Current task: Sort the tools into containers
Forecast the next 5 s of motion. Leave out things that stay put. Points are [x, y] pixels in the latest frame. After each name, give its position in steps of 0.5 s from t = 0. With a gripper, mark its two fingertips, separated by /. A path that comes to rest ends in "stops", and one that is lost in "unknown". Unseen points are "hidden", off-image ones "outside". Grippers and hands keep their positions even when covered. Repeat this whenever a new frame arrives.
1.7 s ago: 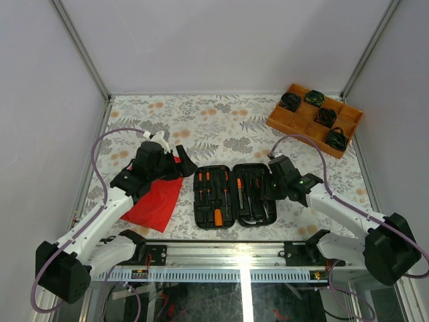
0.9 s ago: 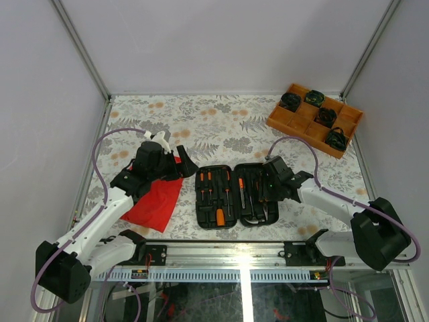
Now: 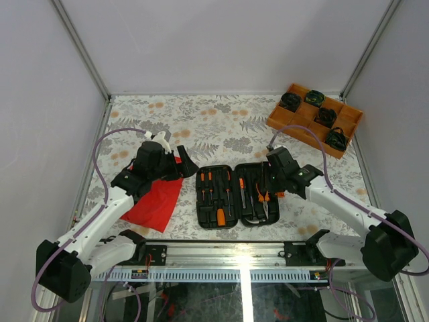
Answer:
robot's right gripper: [259, 187]/[267, 187] [259, 198]/[264, 197] [262, 200]/[262, 200] [262, 203]/[263, 202] [262, 204]/[263, 203] [261, 200]/[262, 200] [260, 193]/[264, 192] [260, 200]/[264, 199] [261, 203]/[262, 203] stops

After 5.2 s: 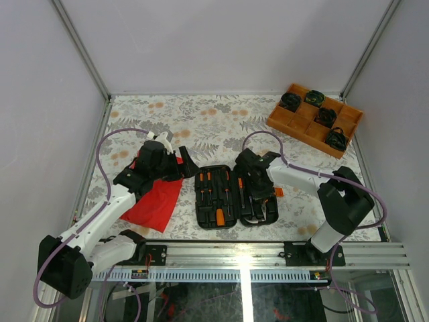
robot's right gripper: [261, 206]/[262, 205] [261, 206]/[262, 206] [260, 203]/[262, 202] [256, 196]/[268, 194] [256, 196]/[271, 194] [256, 198]/[268, 196] [259, 196]/[268, 195] [262, 191]/[266, 191] [263, 188]/[265, 187] [258, 190]/[270, 187] [257, 199]/[271, 197]

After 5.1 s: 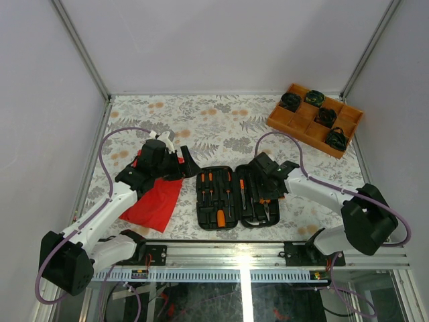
robot's right gripper: [257, 200]/[271, 198] [260, 202]/[269, 201] [260, 196]/[270, 195] [260, 196]/[270, 194] [259, 194]/[270, 192] [262, 192]/[273, 190] [266, 188]/[274, 186] [267, 187]/[270, 186] [270, 191]/[272, 191] [266, 193]/[274, 192] [259, 191]/[265, 189]

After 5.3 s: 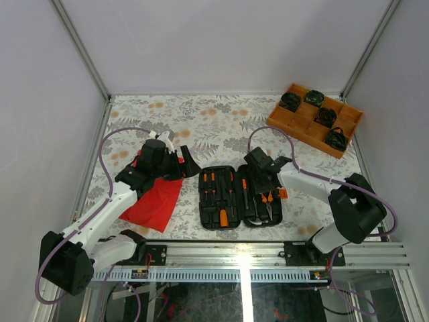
robot's right gripper: [259, 191]/[263, 190] [258, 189]/[263, 188] [268, 188]/[271, 187] [269, 195]/[271, 194] [269, 196]/[271, 196] [270, 199]/[271, 198] [269, 196]/[270, 195] [266, 195]/[268, 195] [266, 201]/[266, 201] stops

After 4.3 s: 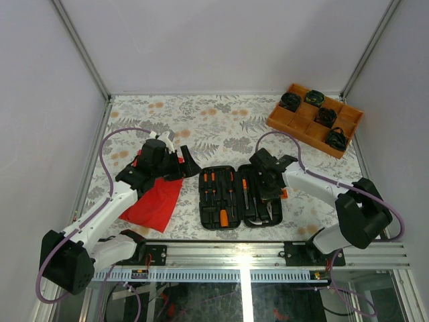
robot's left gripper: [184, 172]/[200, 169] [184, 173]/[201, 169] [184, 173]/[201, 169] [187, 186]/[199, 182] [195, 193]/[205, 189] [198, 196]/[210, 192] [198, 197]/[213, 192] [202, 197]/[216, 191] [202, 192]/[216, 187] [203, 189]/[217, 183] [204, 185]/[219, 179]
robot's right gripper: [266, 203]/[266, 203] [266, 207]/[266, 207] [264, 182]/[272, 181] [284, 180]/[294, 182] [282, 194]/[286, 195] [279, 193]/[285, 195] [283, 192]/[287, 193] [278, 195]/[278, 195] stops

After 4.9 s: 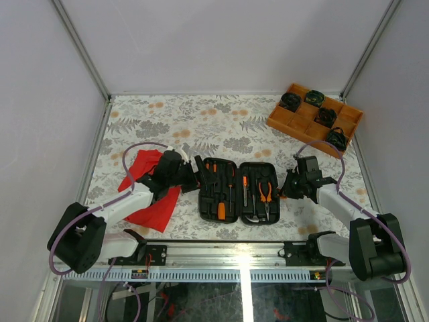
black tool case: [239, 191] [244, 191] [249, 191] [250, 191] [251, 191] [251, 194] [250, 194] [239, 192] [229, 190] stops
robot's left gripper: [204, 185]/[218, 179] [206, 182]/[221, 176] [226, 172]/[238, 169] [240, 175]/[251, 173] [247, 183]/[259, 180] [240, 182]/[254, 182] [214, 184]/[233, 185] [204, 181]/[225, 181] [199, 181]/[220, 181] [205, 185]/[225, 187] [209, 189]/[227, 191]
robot's right gripper: [279, 194]/[279, 194] [279, 192]/[279, 192] [277, 190]/[277, 190] [274, 191]/[274, 191] [271, 192]/[271, 192] [273, 194]/[273, 194] [275, 196]/[275, 196] [257, 201]/[257, 201] [254, 191]/[261, 192] [258, 190]/[270, 194] [260, 191]/[270, 197]

